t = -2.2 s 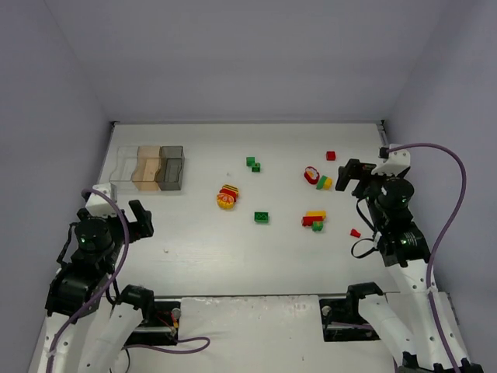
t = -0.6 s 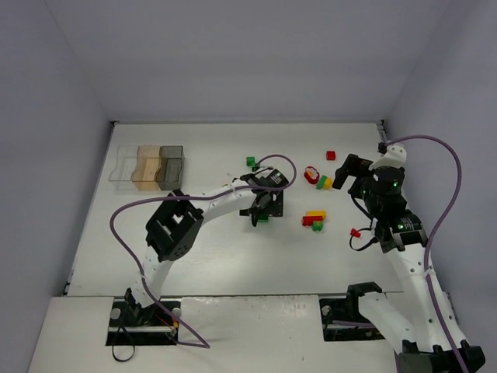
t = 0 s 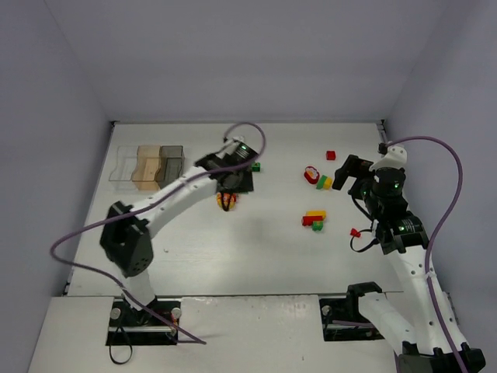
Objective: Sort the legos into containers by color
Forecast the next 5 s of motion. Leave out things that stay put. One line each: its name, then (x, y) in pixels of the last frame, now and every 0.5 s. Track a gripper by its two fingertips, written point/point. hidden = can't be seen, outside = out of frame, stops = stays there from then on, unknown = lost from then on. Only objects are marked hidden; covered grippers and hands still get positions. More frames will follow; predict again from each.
green rectangular brick: (243, 189) hidden (121, 169) (122, 176) stops
small green brick: (256, 167) (256, 167) (256, 167) (256, 167) (256, 167) hidden hidden hidden hidden hidden (129, 164)
robot's left gripper: (236, 189)/(246, 188) (126, 160)/(135, 154) (117, 168)/(127, 162) (123, 164)/(139, 155) (235, 153)/(253, 151) (250, 174)/(265, 174) (254, 168)/(260, 167) (229, 160)/(235, 160) (127, 161)/(133, 159) (126, 164)/(131, 162) (122, 163)/(135, 160)
robot's right gripper: (337, 171)/(366, 178) (334, 172)/(363, 178) (333, 175)/(361, 181) (334, 175)/(362, 180) (334, 175)/(363, 181) (334, 175)/(362, 182) (334, 176)/(362, 183) (331, 178)/(359, 183) (326, 183)/(353, 186) stops

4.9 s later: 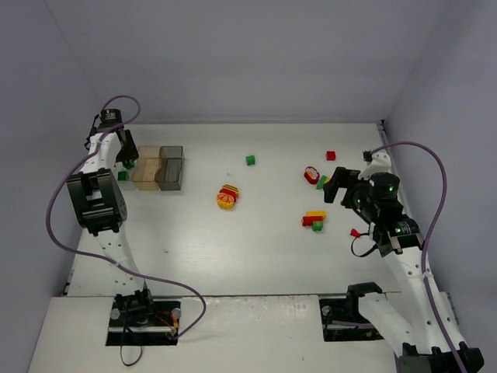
small green brick: (250, 160) (250, 160) (250, 160) hidden hidden hidden (120, 164) (128, 177) stops
robot's left gripper: (121, 164)/(133, 160) (184, 146)/(203, 144) (240, 159)/(258, 160) (243, 159)/(260, 158) (247, 161)/(252, 160) (156, 128)/(163, 126) (122, 167)/(127, 164) (119, 171)/(133, 165) (160, 149)/(177, 145) (207, 198)/(228, 203) (204, 201)/(226, 207)
robot's right gripper: (325, 185)/(352, 188) (324, 185)/(352, 188) (323, 184)/(351, 187) (325, 184)/(352, 186) (325, 184)/(352, 187) (324, 183)/(352, 186) (322, 180)/(348, 183) (322, 181)/(349, 184) (322, 183)/(347, 189) (321, 199)/(343, 208) (324, 173)/(342, 180)

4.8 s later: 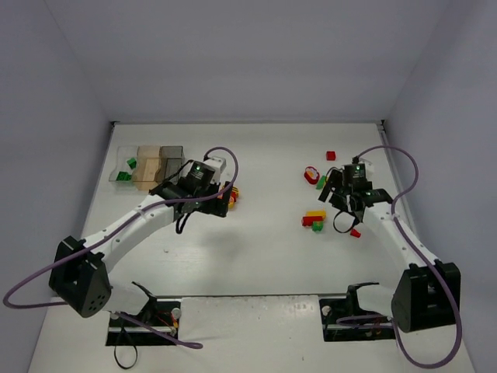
red square brick: (331, 155) (331, 155) hidden hidden hidden (283, 141) (249, 174) (242, 182) (242, 182) (224, 176) (164, 167)
robot's left gripper: (206, 203)/(227, 208) (204, 202)/(225, 208) (205, 204)/(227, 208) (206, 206)/(227, 209) (204, 206)/(226, 209) (197, 172)/(219, 171) (211, 161)/(228, 163) (232, 177)/(242, 177) (241, 182)/(246, 181) (233, 176)/(235, 175) (155, 161)/(158, 160)
robot's right gripper: (323, 198)/(341, 206) (328, 158)/(345, 162) (322, 158)/(336, 159) (327, 158)/(339, 158) (326, 155)/(332, 155) (292, 142)/(298, 140) (242, 183)/(246, 177) (237, 188)/(241, 181) (237, 187)/(242, 181) (234, 194)/(248, 177) (259, 180)/(277, 170)

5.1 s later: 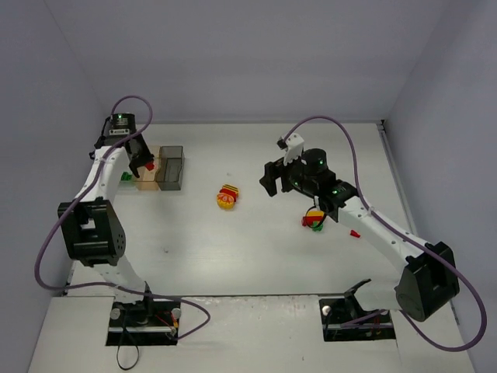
red square brick: (149, 165) (153, 172) (154, 174) hidden hidden hidden hidden hidden (154, 174) (154, 174) (154, 169)
red oval brick with flower print: hidden hidden (311, 175) (308, 173) (295, 168) (255, 172) (252, 179) (246, 181) (190, 163) (142, 163) (147, 175)
robot's left gripper: (149, 163)/(151, 162) (139, 168)/(150, 164) (148, 165)/(165, 157) (180, 188)/(197, 184) (200, 193)/(217, 190) (224, 178)/(243, 174) (237, 177)/(255, 172) (249, 178)/(252, 177) (197, 163)/(202, 161) (140, 159)/(145, 156) (136, 167)/(153, 159)
robot's right gripper: (260, 180)/(278, 170) (273, 180)/(291, 171) (298, 163)/(315, 159) (301, 175)/(313, 172) (294, 169)/(302, 168) (251, 175)/(258, 172) (250, 182)/(256, 175) (244, 184)/(250, 177) (244, 183)/(261, 169) (297, 168)/(320, 169) (328, 189)/(351, 199)

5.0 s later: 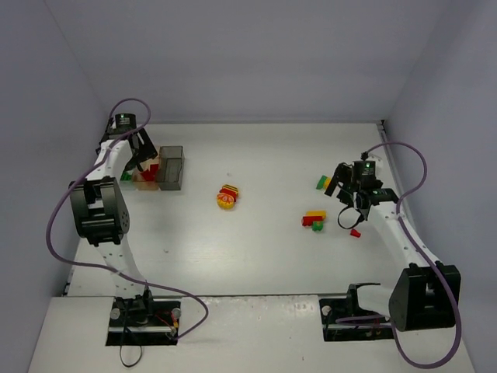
small red sloped brick: (355, 233) (355, 233) (355, 233) (354, 232) (353, 232) (353, 232) (353, 232) (350, 223) (333, 192) (302, 173) (283, 166)
robot's left gripper: (135, 167)/(153, 158) (173, 160)/(195, 155) (185, 176)/(206, 174) (185, 176)/(206, 174) (185, 176)/(206, 174) (185, 176)/(206, 174) (185, 176)/(206, 174) (184, 176)/(205, 173) (203, 177)/(222, 176) (243, 174)/(259, 176) (261, 164)/(277, 166)
robot's right gripper: (330, 191)/(352, 202) (347, 215)/(363, 228) (349, 222)/(363, 236) (352, 226)/(358, 233) (351, 225)/(357, 232) (349, 222)/(357, 232) (349, 227)/(357, 237) (351, 230)/(356, 236) (333, 187)/(338, 193) (295, 168)/(298, 174) (283, 161)/(284, 168)

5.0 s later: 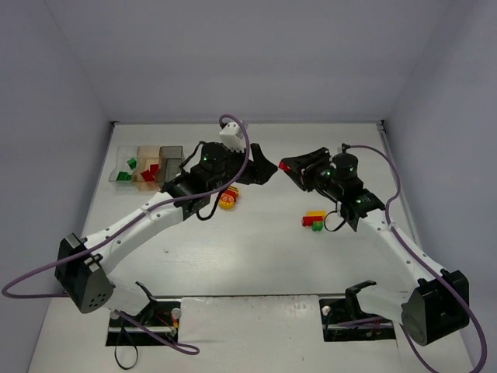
small red sloped brick: (283, 166) hidden hidden hidden (278, 162) hidden hidden (151, 158) (150, 163) hidden (150, 165)
robot's left gripper: (260, 164)/(276, 166) (270, 162)/(284, 165) (274, 162)/(286, 165) (278, 162)/(286, 164) (280, 162)/(281, 162) (220, 153)/(221, 152) (149, 152)/(151, 151) (146, 155)/(154, 153) (144, 155)/(161, 150) (196, 180)/(215, 181) (197, 198)/(215, 199)
robot's right gripper: (283, 162)/(284, 168) (279, 160)/(281, 166) (279, 157)/(280, 164) (279, 158)/(279, 165) (277, 154)/(278, 172) (300, 151)/(310, 172) (302, 173)/(324, 184) (304, 185)/(328, 192) (307, 191)/(330, 196) (310, 190)/(331, 196) (317, 178)/(330, 183)

